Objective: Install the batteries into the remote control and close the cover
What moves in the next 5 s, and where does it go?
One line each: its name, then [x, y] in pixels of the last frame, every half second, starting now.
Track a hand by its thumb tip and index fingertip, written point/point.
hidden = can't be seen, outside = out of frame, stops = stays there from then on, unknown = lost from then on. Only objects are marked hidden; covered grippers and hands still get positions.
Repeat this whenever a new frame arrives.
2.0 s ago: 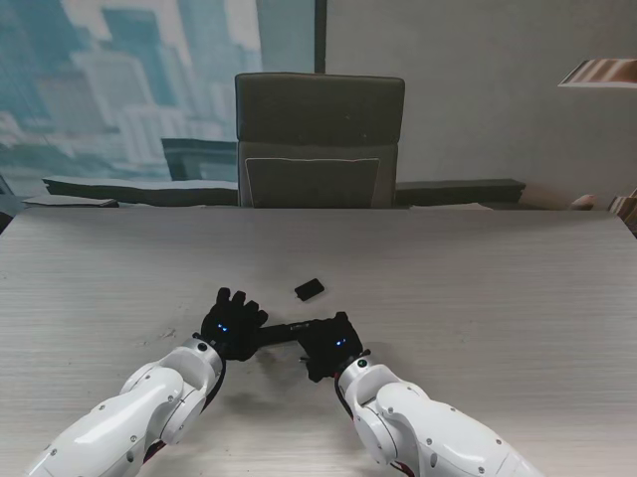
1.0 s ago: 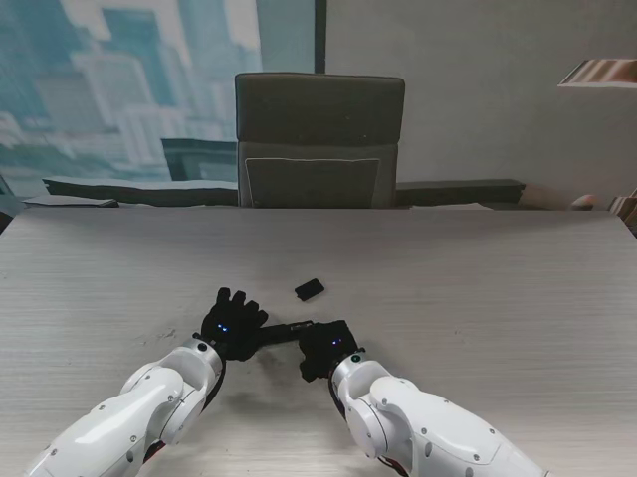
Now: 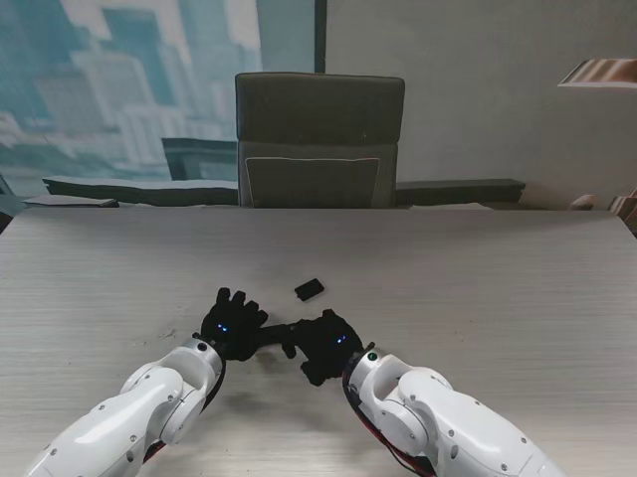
small dark battery: hidden hidden [309, 361] [307, 360] [304, 351] [300, 330] [299, 317] [299, 320] [299, 325] stops
right robot hand: [305, 367]/[291, 354] [304, 368]/[291, 354] [303, 370]/[291, 355] [302, 368]/[291, 352] [302, 358]/[293, 344] [298, 341]/[291, 327] [296, 330]/[289, 317] [297, 330]/[292, 317] [299, 332]/[294, 318] [297, 330]/[298, 314] [293, 325]/[303, 302]

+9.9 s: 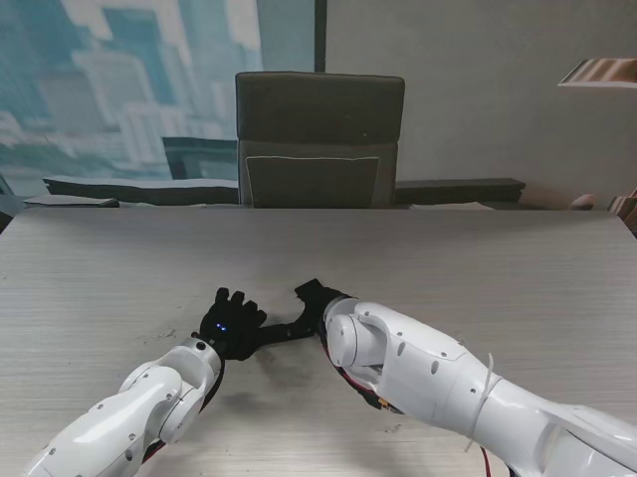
right robot hand: [291, 329]/[310, 302] [288, 329]/[310, 302] [289, 328]/[309, 302] [292, 327]/[308, 301] [295, 327]/[307, 301] [295, 328]/[307, 302] [294, 328]/[309, 303] [296, 325]/[316, 302] [316, 307]/[325, 286] [316, 296]/[316, 274] [309, 292]/[305, 270]

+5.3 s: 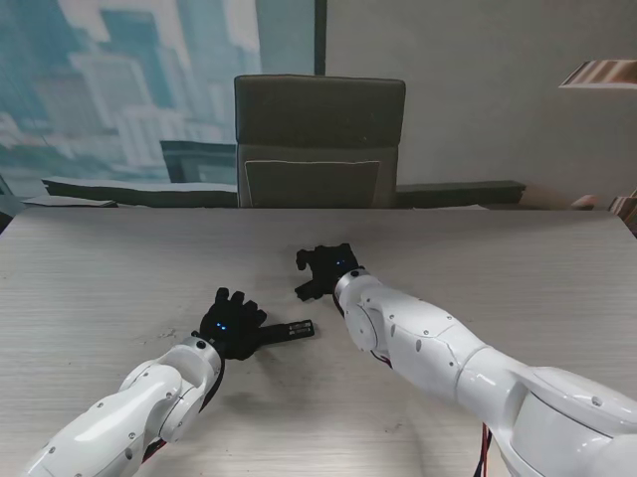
black battery cover: [310, 289] [312, 286] [315, 289] [317, 299] [317, 298] [317, 293] [311, 304] [303, 311] [301, 314] stops
right robot hand: [308, 291]/[302, 265] [312, 297]/[302, 276] [311, 296]/[303, 275] [310, 304]/[308, 281] [312, 298]/[321, 273] [312, 297]/[313, 280] [309, 307]/[309, 290] [302, 314]/[300, 297] [300, 318]/[298, 299] [302, 321]/[300, 302] [308, 327]/[301, 304]

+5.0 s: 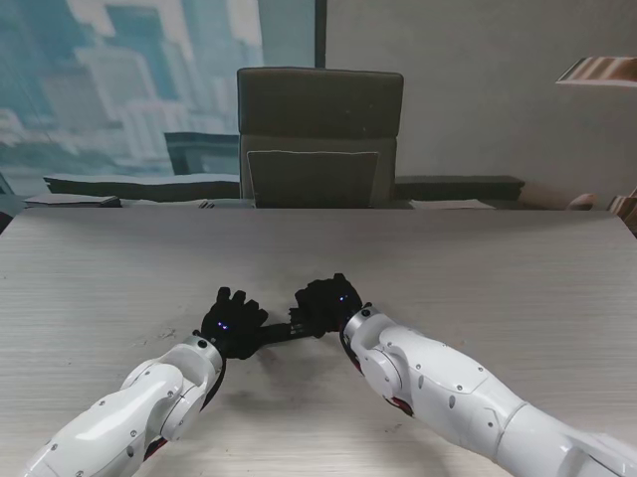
right robot hand: [308, 327]/[301, 304] [310, 331]/[301, 309] [310, 334]/[302, 312] [308, 338]/[301, 314] [308, 339]/[301, 314] [309, 341]/[301, 314] [308, 343]/[301, 312] [306, 344]/[299, 312] [306, 343]/[299, 312] stops

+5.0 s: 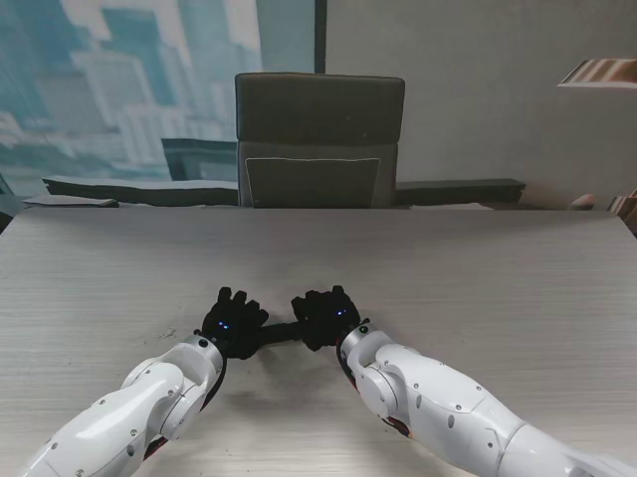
right robot hand: [306, 338]/[299, 312] [301, 339]/[299, 310] [301, 334]/[302, 303] [301, 329]/[306, 294] [306, 327]/[311, 296] [311, 324]/[316, 297] [308, 324]/[314, 301] [297, 323]/[306, 301] [292, 321]/[299, 299] [298, 322]/[311, 302] [295, 321]/[307, 301]

